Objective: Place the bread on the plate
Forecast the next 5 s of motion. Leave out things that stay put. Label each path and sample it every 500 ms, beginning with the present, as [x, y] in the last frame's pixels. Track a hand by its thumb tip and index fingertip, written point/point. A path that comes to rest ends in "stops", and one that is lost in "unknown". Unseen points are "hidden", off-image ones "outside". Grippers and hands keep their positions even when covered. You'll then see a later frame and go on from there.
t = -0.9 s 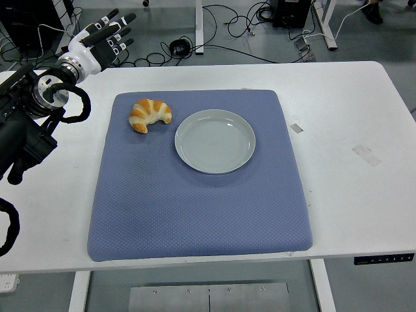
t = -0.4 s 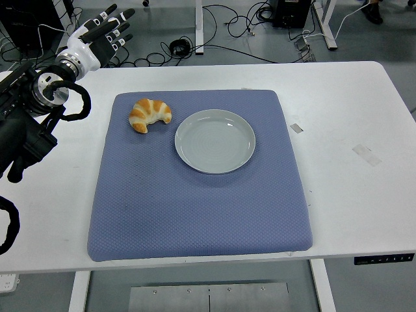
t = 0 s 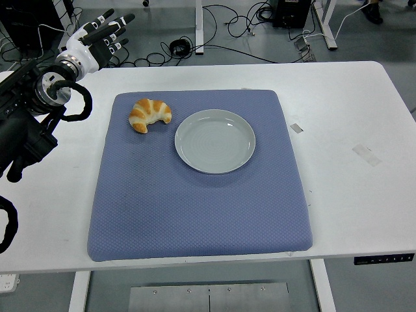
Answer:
croissant: [150, 114] [150, 114] [150, 114] [150, 114] [150, 114] [150, 114] [150, 114] [150, 114] [150, 114] [152, 109] [163, 104]
black and white robot hand: [134, 16]/[113, 10] [135, 17]/[114, 11] [146, 3]/[117, 0] [155, 12]/[128, 1] [160, 49]/[146, 11] [157, 86]/[164, 41] [149, 107]/[161, 64] [149, 117]/[160, 76] [152, 121]/[161, 83] [155, 112]/[162, 89] [165, 104]/[172, 90]

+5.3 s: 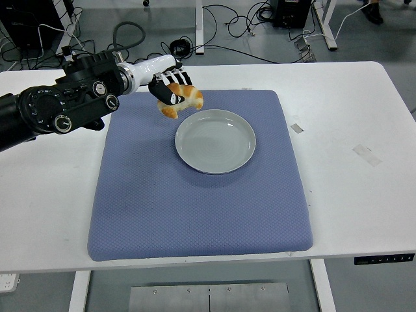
croissant: [180, 99] [200, 113] [212, 126] [214, 133] stops
black and white robot hand: [183, 99]/[191, 85] [203, 113]/[211, 99] [215, 127]/[224, 112] [217, 133]/[226, 119] [217, 134]/[225, 120] [217, 137]/[227, 115] [223, 131]/[233, 92] [224, 103]/[222, 57] [204, 77]/[189, 42] [191, 56]/[167, 40] [186, 45]/[164, 38]

